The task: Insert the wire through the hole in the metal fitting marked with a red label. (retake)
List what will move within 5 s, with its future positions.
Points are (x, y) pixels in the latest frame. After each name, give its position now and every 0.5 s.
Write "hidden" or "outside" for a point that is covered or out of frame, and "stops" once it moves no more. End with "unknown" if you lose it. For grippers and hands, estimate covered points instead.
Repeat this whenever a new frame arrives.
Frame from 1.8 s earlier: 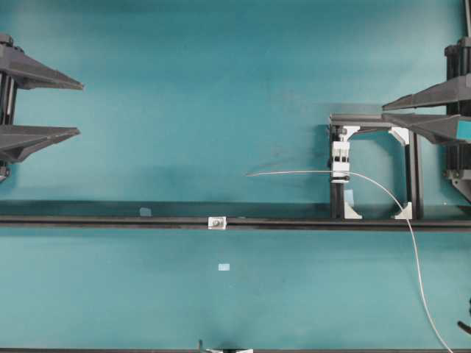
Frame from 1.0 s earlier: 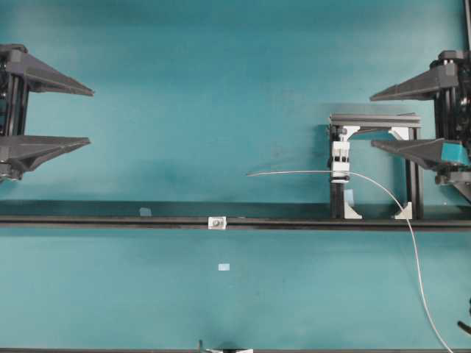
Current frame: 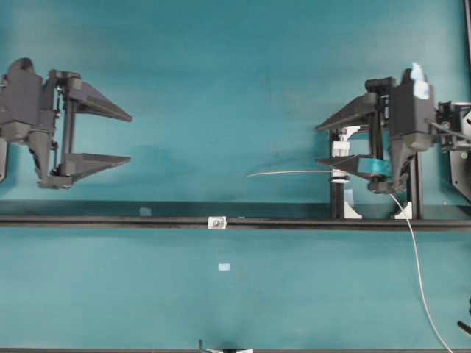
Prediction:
thin white wire: (394, 199) (394, 199) (394, 199) (394, 199) (394, 199) (394, 198) (394, 198) (391, 196) (370, 199) (377, 202) (382, 212)
robot's left gripper: (118, 138) (134, 144) (141, 146) (142, 147) (142, 147) (142, 146) (142, 146) (142, 146) (143, 147) (148, 161) (155, 177)
robot's right gripper: (333, 144) (315, 155) (296, 161) (288, 163) (287, 163) (287, 162) (288, 163) (293, 155) (301, 148) (305, 149) (314, 170)

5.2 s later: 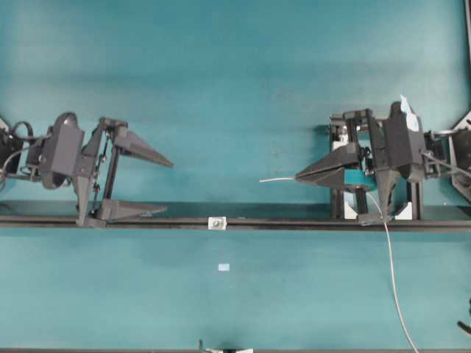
thin white wire: (383, 218) (380, 229) (373, 239) (368, 242) (365, 243) (362, 243) (355, 246) (347, 248) (339, 251) (331, 254) (321, 255)
robot's left gripper: (156, 183) (160, 198) (170, 210) (176, 213) (177, 214) (178, 215) stops
robot's right gripper: (314, 178) (311, 200) (303, 225) (297, 226) (292, 227) (289, 227) (285, 228) (278, 228) (274, 227) (267, 225) (256, 224)

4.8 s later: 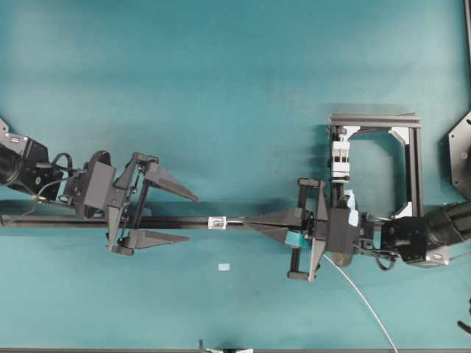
thin white wire: (324, 254) (317, 256) (313, 257) (312, 257) (312, 257) (312, 257) (312, 257) (312, 256) (311, 255) (296, 250) (275, 244)
robot's left gripper: (181, 216) (182, 216) (183, 217) (194, 221) (195, 221) (195, 219) (195, 219) (195, 219) (195, 220) (178, 217) (137, 214)
robot's right gripper: (260, 224) (251, 224) (242, 224) (242, 225) (242, 225) (242, 225) (243, 226) (243, 226) (247, 226) stops

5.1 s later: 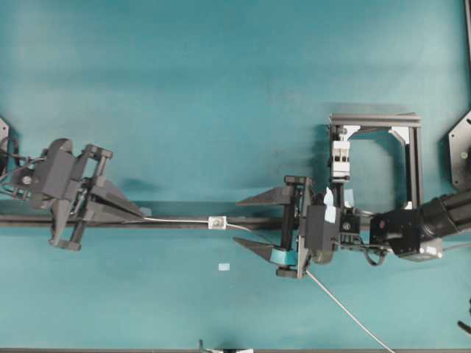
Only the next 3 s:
robot's left gripper: (132, 213) (114, 210) (113, 215) (121, 218) (126, 211) (128, 196) (127, 181)
robot's right gripper: (249, 224) (249, 224) (249, 224) (249, 223) (252, 220) (263, 203) (267, 191)

